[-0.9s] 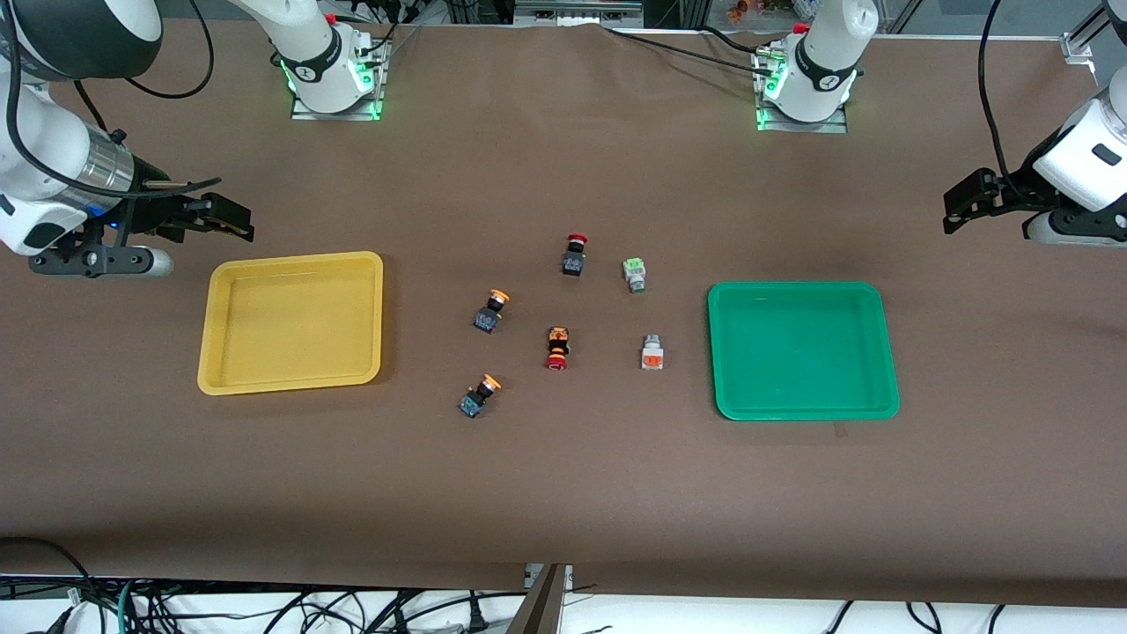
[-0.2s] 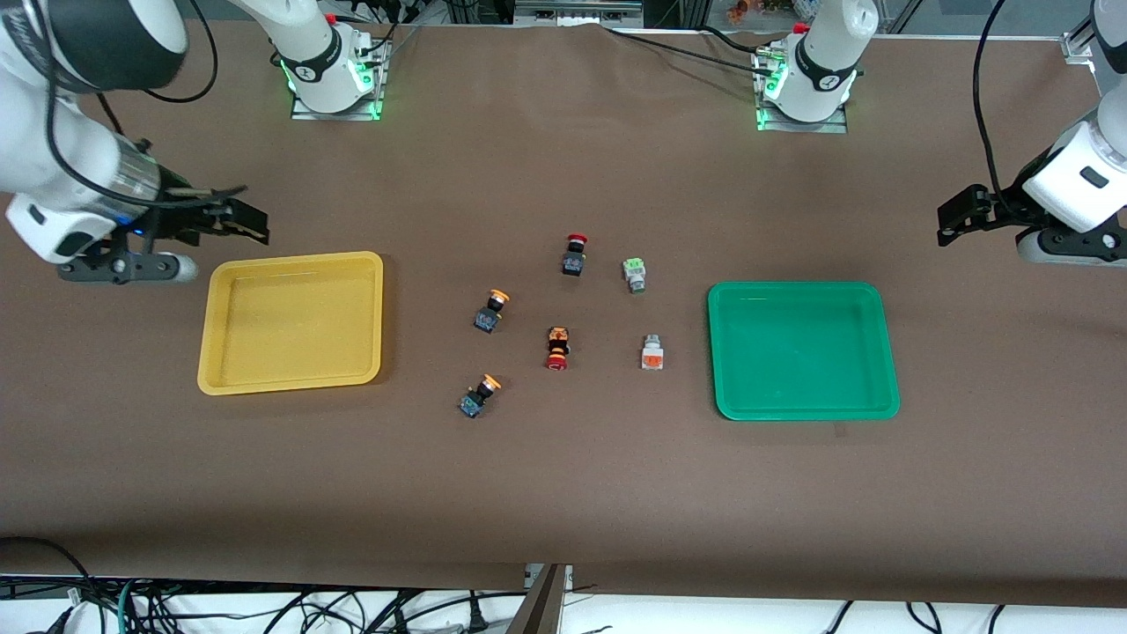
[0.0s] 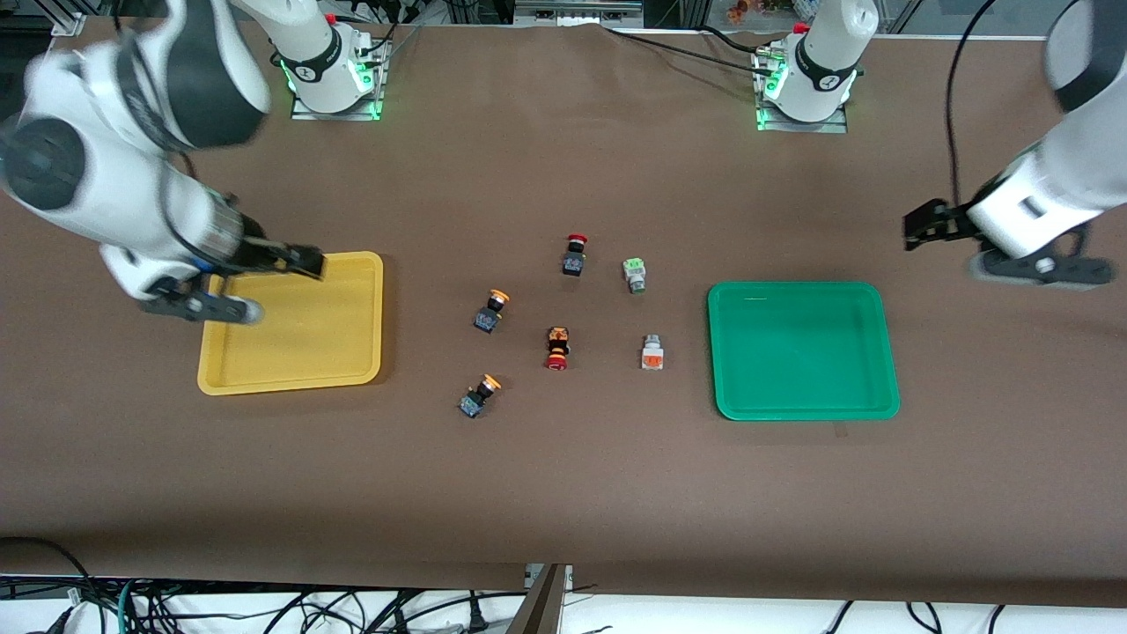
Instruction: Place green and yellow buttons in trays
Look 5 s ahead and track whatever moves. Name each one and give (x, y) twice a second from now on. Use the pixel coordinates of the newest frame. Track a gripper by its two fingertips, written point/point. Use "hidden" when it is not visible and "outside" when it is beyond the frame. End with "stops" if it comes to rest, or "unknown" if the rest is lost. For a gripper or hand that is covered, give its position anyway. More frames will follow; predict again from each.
yellow-capped black button: (479, 394) (479, 394) (479, 394) (468, 391) (399, 374) (312, 338) (311, 326) stops
yellow-capped black button: (490, 310) (490, 310) (490, 310) (490, 310) (490, 310) (490, 310) (490, 310) (490, 310) (490, 310) (460, 316) (384, 320)
white button with orange base: (652, 352) (652, 352) (652, 352) hidden hidden hidden hidden (773, 347) stops
robot's left gripper: (909, 244)/(979, 251) (743, 315)/(799, 318) (637, 338)/(685, 338) (631, 352)/(669, 352) (641, 350)/(661, 350) (768, 337)/(790, 339) (753, 343)/(785, 349) (676, 275)/(728, 282) (618, 270)/(662, 272) (614, 268)/(646, 269) (645, 257)/(665, 256)
robot's right gripper: (257, 266)/(316, 273) (412, 346)/(454, 369) (453, 375)/(489, 399) (462, 380)/(486, 398) (419, 373)/(437, 381) (306, 334)/(324, 337) (304, 314)/(347, 323) (436, 299)/(474, 319) (482, 297)/(515, 316) (475, 308)/(489, 315) (351, 309)/(367, 312)

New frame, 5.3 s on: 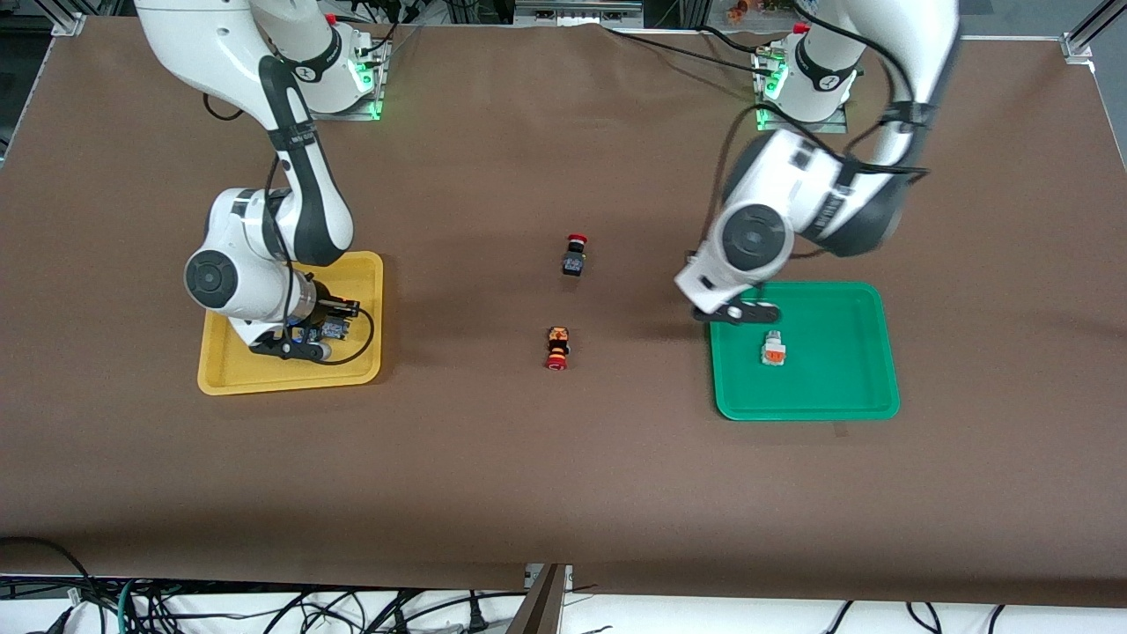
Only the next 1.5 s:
robot's left gripper: (717, 267)/(740, 267) (838, 341)/(859, 348) (830, 347)/(869, 364) (897, 289)/(961, 311)
robot's right gripper: (338, 310)/(353, 312) (343, 310)/(373, 315) (287, 279)/(338, 284) (206, 209)/(267, 210)

